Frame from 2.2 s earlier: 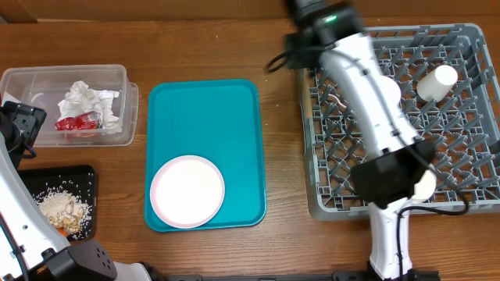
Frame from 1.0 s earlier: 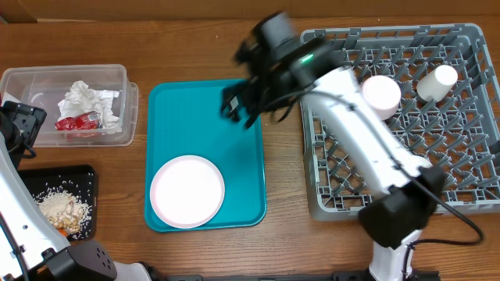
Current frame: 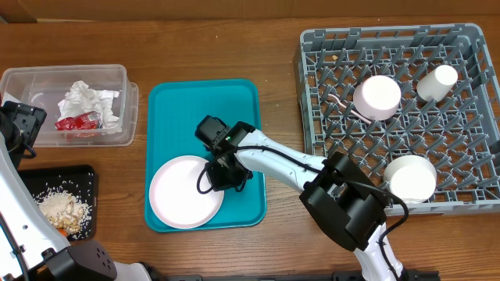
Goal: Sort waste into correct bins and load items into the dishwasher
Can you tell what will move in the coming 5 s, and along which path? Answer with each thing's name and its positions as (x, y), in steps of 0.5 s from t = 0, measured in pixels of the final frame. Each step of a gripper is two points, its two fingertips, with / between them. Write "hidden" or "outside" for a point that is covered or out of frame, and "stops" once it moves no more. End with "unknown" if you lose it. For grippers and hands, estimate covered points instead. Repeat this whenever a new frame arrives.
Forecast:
pink plate: (186, 192) (251, 142) (317, 92) (364, 53) (346, 57) (350, 60) (349, 67) stops
robot's right gripper: (220, 188)/(221, 187) (257, 124)/(257, 124) (404, 57)/(404, 57) (395, 67)/(395, 67) (389, 64)/(389, 64) (382, 69)/(383, 69) (323, 71)/(356, 76) (352, 116)/(391, 123) (344, 175)/(389, 187) (332, 150)/(372, 160) (354, 158)/(394, 152)

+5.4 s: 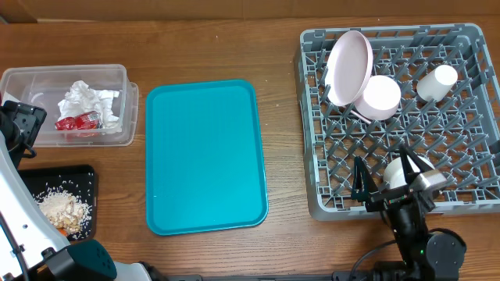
robot's left gripper: (14, 176)/(34, 130) (14, 176)/(34, 130) (14, 176)/(34, 130) (14, 176)/(34, 130) (14, 176)/(34, 130) (14, 177)/(34, 131) (64, 147)/(88, 105) (124, 151)/(160, 138) (126, 159)/(166, 153) (112, 168)/(149, 156) (116, 170)/(157, 163)
robot's right gripper: (354, 157)/(395, 147) (357, 156)/(399, 148) (358, 156)/(399, 152) (351, 161)/(390, 158) stops

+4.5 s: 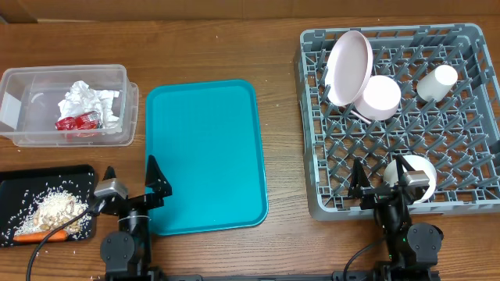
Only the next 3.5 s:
robot's left gripper: (112, 168)/(149, 156) (116, 170)/(157, 163) stops

